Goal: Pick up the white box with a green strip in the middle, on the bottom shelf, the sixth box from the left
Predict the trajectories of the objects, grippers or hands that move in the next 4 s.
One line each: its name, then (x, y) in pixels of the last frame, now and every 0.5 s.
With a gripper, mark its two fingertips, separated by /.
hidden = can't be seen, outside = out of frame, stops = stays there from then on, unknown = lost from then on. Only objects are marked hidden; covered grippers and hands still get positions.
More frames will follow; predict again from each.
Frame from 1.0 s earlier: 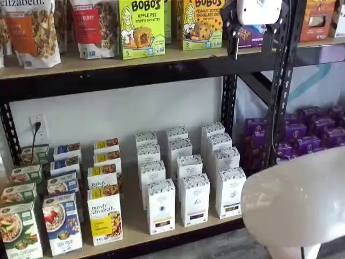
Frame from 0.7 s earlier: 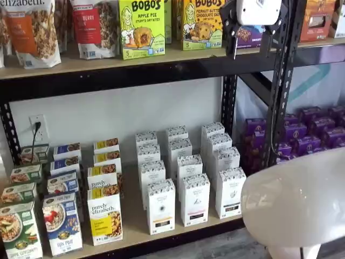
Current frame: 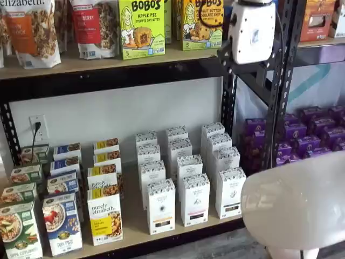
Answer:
black two-finger gripper: (232, 92)/(262, 90) (229, 124)/(256, 120) (229, 148)/(253, 142) (229, 163)/(252, 157) (228, 177)/(251, 172) (228, 185)/(250, 180) (226, 189)/(248, 183) stops

